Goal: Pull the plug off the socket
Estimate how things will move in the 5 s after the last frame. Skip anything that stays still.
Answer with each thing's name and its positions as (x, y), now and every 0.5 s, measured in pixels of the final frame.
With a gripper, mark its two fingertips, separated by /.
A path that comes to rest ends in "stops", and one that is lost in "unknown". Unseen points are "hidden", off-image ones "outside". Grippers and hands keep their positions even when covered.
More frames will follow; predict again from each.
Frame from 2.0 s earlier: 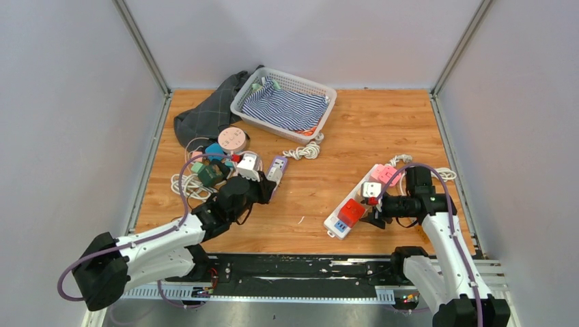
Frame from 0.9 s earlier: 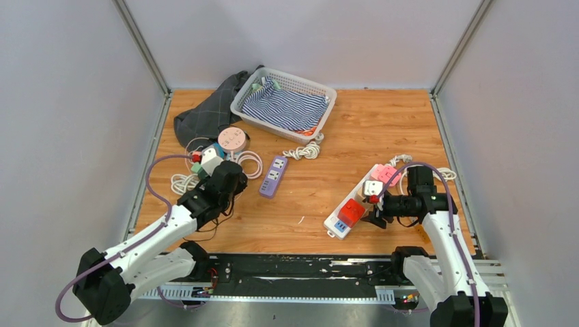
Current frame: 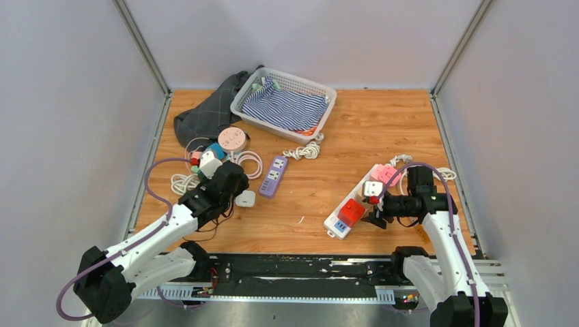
robot's left gripper: (232, 184)/(243, 176) (250, 182)/(268, 176) (284, 191)/(302, 200) (307, 201)/(321, 222) (320, 202)/(334, 227) (333, 206)/(348, 231) (340, 202)/(357, 228) (340, 202)/(358, 223) (342, 201)/(362, 220) (344, 203)/(362, 219) (345, 205)/(358, 217)
robot's right gripper: (361, 219)/(363, 202) (361, 219)/(363, 202) (361, 220)/(363, 202) (362, 219)/(364, 201) (365, 212)/(369, 195) (376, 198)/(384, 188) stops

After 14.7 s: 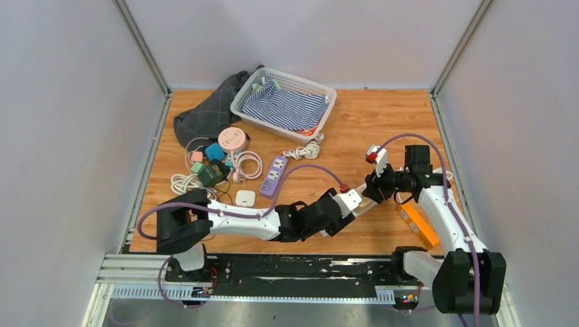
red cube plug: hidden (330, 204) (310, 190) (278, 163) (268, 152) (269, 145) stops
robot's left gripper: (334, 204)/(344, 218) (333, 194)/(345, 208) (299, 185)/(312, 196) (266, 160)/(279, 164) (261, 152)/(273, 149) (263, 148)/(273, 141) (261, 148)/(276, 138) (260, 147)/(275, 140) (286, 153)/(299, 167) (283, 150)/(296, 177) (319, 187)/(328, 215)
robot's right gripper: (363, 194)/(370, 184) (363, 194)/(370, 184) (363, 199)/(372, 185) (364, 202)/(373, 187) (364, 202)/(373, 187) stops

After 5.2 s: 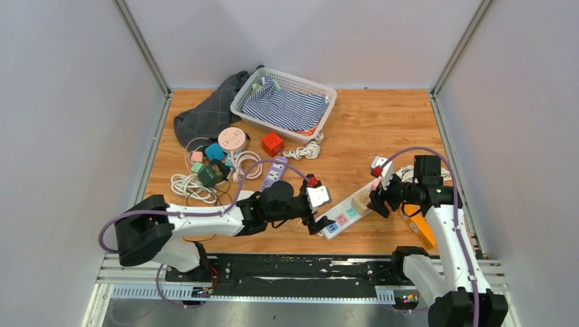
robot's left gripper: (327, 193)/(336, 221) (327, 197)/(338, 223) (329, 200)/(340, 226) (333, 207)/(343, 233) (333, 203)/(346, 227) (335, 204)/(348, 227) (332, 207)/(347, 227) (333, 208)/(347, 225) stops
robot's right gripper: (368, 205)/(377, 189) (373, 203)/(384, 188) (363, 207)/(371, 191) (357, 207)/(366, 190) (354, 204)/(368, 184) (356, 204)/(371, 185) (356, 205)/(370, 186) (356, 205)/(371, 187) (358, 203)/(370, 188) stops

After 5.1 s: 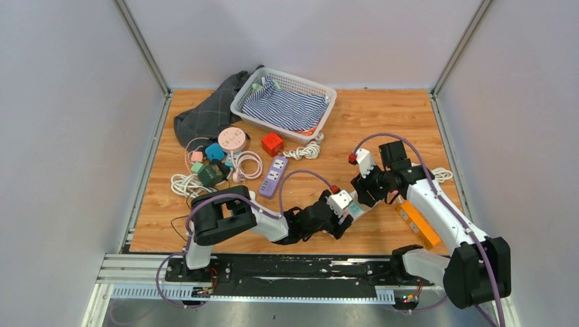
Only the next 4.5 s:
robot's right gripper: (359, 200)/(368, 189) (359, 200)/(368, 188) (359, 201)/(367, 188) (359, 202)/(367, 189) (359, 203)/(367, 190) (360, 203)/(367, 190) (359, 202)/(366, 188) (358, 199)/(360, 197) (360, 202)/(367, 189) (360, 203)/(371, 186)

